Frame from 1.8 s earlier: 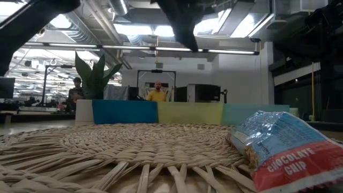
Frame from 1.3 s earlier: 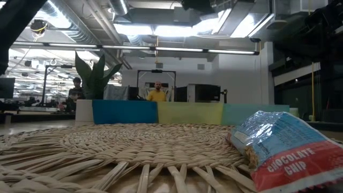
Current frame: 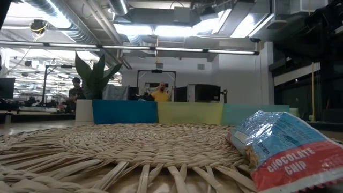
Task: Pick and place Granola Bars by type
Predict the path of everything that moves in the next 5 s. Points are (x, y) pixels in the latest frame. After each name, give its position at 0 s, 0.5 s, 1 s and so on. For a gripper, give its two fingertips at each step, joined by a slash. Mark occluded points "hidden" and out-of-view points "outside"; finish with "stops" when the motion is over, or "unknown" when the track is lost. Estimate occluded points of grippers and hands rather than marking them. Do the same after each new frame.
blue and red chocolate chip granola bar: (292, 152) (292, 152) (292, 152) (292, 152) (288, 147) (281, 137) (267, 99) (263, 41) (242, 8) hidden hidden
robot's left gripper: outside outside (272, 20)/(215, 33) (276, 114)/(218, 128) (262, 130)/(235, 136) (248, 133)/(248, 133) (239, 98)/(239, 98) (249, 43)/(248, 43) (243, 5)/(242, 5) outside outside

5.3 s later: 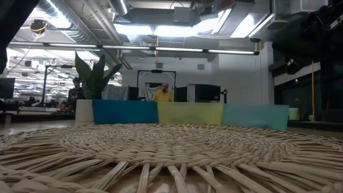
blue and red chocolate chip granola bar: (227, 2) (227, 2) (227, 2) (227, 2) (229, 2) (231, 2) (232, 2) (236, 4) (242, 7) (254, 10) (252, 38)
robot's right gripper: (274, 46)/(272, 48) (278, 6)/(272, 16) outside outside outside outside outside outside outside (255, 2)/(255, 3) (243, 36)/(244, 36)

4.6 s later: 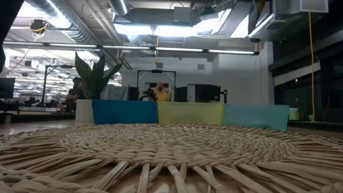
blue and red chocolate chip granola bar: (256, 11) (251, 45) (246, 79) (242, 106) hidden hidden hidden hidden hidden hidden hidden
robot's left gripper: outside outside outside outside outside outside outside outside outside (102, 24)/(101, 18) (87, 21)/(83, 16)
robot's right gripper: (255, 3)/(255, 4) (240, 44)/(240, 45) (233, 83)/(233, 83) (238, 106)/(238, 106) (236, 114)/(237, 115) (224, 95)/(229, 97) (217, 37)/(218, 44) outside outside outside outside

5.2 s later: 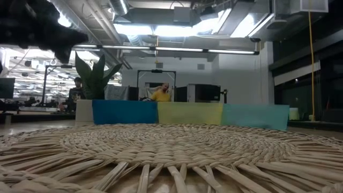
robot's left gripper: (89, 37)/(88, 35) (91, 53)/(90, 53) stops
robot's right gripper: outside outside outside (280, 33)/(280, 33) (271, 52)/(271, 52) (267, 66)/(267, 66) (271, 50)/(271, 50) (285, 67)/(285, 67) (288, 67)/(286, 67) (283, 44)/(281, 45) (280, 45)/(279, 46)

